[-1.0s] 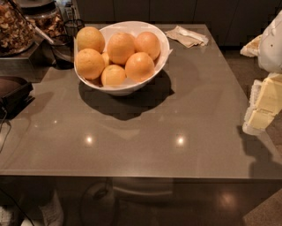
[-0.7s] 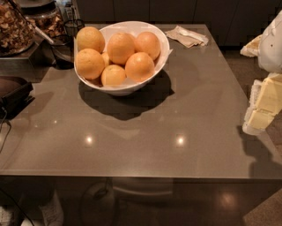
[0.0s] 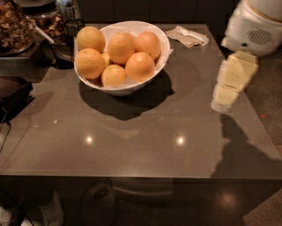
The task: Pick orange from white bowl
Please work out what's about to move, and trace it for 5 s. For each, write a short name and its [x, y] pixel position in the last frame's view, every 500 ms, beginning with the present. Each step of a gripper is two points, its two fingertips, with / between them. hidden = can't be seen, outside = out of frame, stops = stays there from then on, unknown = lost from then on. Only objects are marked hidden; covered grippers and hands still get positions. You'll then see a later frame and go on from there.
robot gripper with cream fingers: [219, 109]/[223, 43] [201, 96]/[208, 35] [178, 86]/[188, 26] [160, 76]/[167, 20] [148, 68]/[155, 15] [135, 60]/[145, 12] [124, 51]/[137, 12] [119, 46]/[133, 16] [119, 45]/[132, 26] [115, 48]/[129, 30] [113, 51]/[126, 33]

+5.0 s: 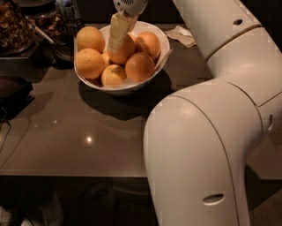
orange: [121, 48] [121, 48] [121, 48] [121, 48] [121, 48] [121, 48] [120, 45] [120, 40] [118, 39] [115, 40] [111, 41]
robot gripper with cream fingers: [113, 51]/[126, 33] [113, 53]/[127, 35] [114, 56]/[127, 36] [114, 60]/[126, 38] [115, 60]/[126, 38] [114, 60]/[126, 38] [113, 56]/[125, 35] [115, 53]/[125, 29] [114, 53]/[123, 28] [111, 55]/[120, 29] [107, 56]/[116, 30]

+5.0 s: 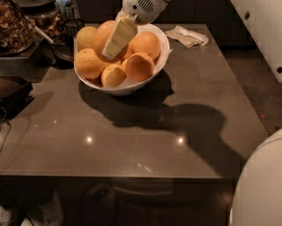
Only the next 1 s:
orange: [111, 41] [112, 49] [117, 60]
robot gripper with cream fingers: [107, 56]/[116, 30] [108, 65]/[118, 36] [109, 78]/[123, 45]

